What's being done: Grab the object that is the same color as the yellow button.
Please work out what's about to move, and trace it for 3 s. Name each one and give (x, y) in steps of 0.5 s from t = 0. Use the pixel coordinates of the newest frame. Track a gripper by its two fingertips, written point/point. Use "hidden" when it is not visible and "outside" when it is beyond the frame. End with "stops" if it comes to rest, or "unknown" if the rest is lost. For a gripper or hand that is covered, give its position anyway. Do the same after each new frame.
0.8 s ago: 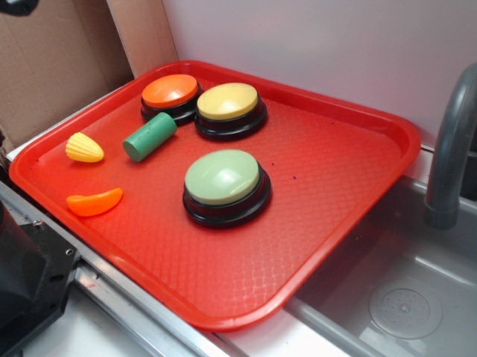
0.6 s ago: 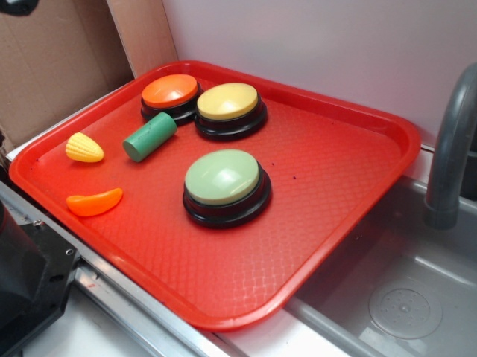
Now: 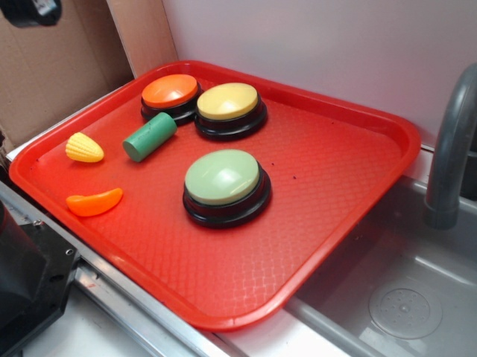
yellow toy corn: (84, 149) (84, 149) (84, 149) (84, 149) (84, 145) (83, 135) (83, 126)
robot's right gripper: outside/(46, 27) (8, 76)/(71, 58) (35, 109)/(88, 85) (55, 145)/(102, 120) (73, 163)/(118, 140) (84, 161)/(114, 145) (77, 138)/(110, 127)

